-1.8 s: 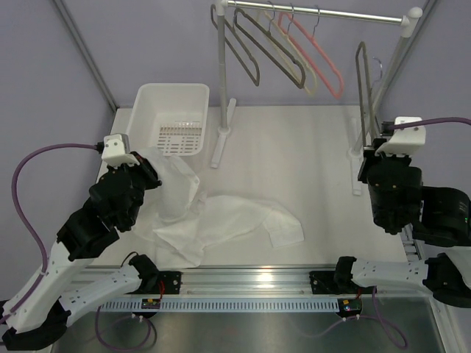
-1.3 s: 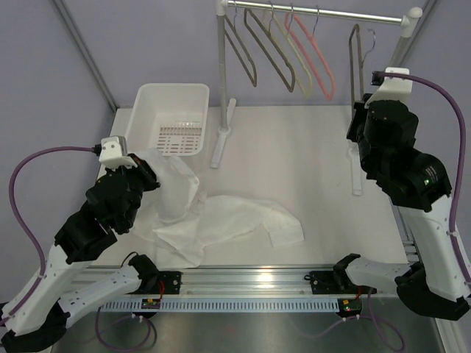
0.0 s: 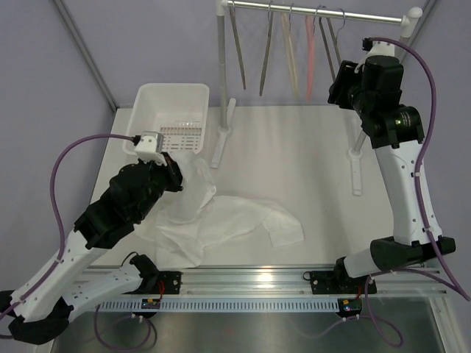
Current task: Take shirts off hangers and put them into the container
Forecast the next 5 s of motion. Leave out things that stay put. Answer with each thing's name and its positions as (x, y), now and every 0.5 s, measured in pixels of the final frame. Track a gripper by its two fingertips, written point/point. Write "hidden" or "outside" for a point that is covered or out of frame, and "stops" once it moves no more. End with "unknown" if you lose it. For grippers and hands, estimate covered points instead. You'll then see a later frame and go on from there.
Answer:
white shirt: (206, 217) (210, 219) (212, 220) (212, 220) (212, 220) (213, 218) (223, 213) (180, 141) (164, 108) (155, 86) (145, 67)
robot's left gripper: (186, 163)/(186, 163) (217, 196)/(219, 196) (187, 219)/(209, 213) (172, 230)/(195, 218) (165, 233)/(187, 216) (177, 224)/(198, 208) (197, 213)/(198, 213) (153, 129)/(153, 129) (135, 52)/(135, 52) outside outside
robot's right gripper: (333, 89)/(349, 91) (374, 113)/(397, 119) (334, 144)/(353, 146) (331, 154)/(350, 153) (330, 159)/(348, 157) (329, 165)/(348, 162) (330, 167)/(348, 164) (332, 169)/(350, 165) (329, 170)/(346, 166) (317, 176)/(332, 173) (312, 174)/(327, 173)

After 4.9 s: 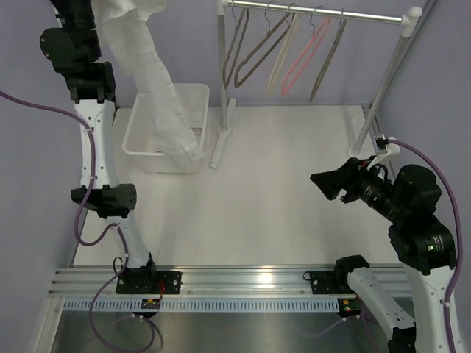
white shirt: (147, 66) (133, 70) (185, 88) (180, 108) (174, 130) (172, 132) (171, 132) (171, 132) (171, 131) (171, 128) (172, 126)
robot's left gripper: outside outside (178, 18)/(178, 18) (160, 67)/(160, 67) (152, 90)/(154, 88) (151, 143)/(166, 129) (146, 154)/(159, 141) (144, 167)/(157, 152) (148, 167)/(158, 156) (157, 165)/(162, 157) (164, 155)/(164, 155)
robot's right gripper: (313, 175)/(328, 173) (308, 173)/(322, 171) (309, 177)/(322, 174) (311, 182)/(324, 178) (311, 184)/(323, 180) (311, 190)/(323, 184) (309, 196)/(320, 189) stops

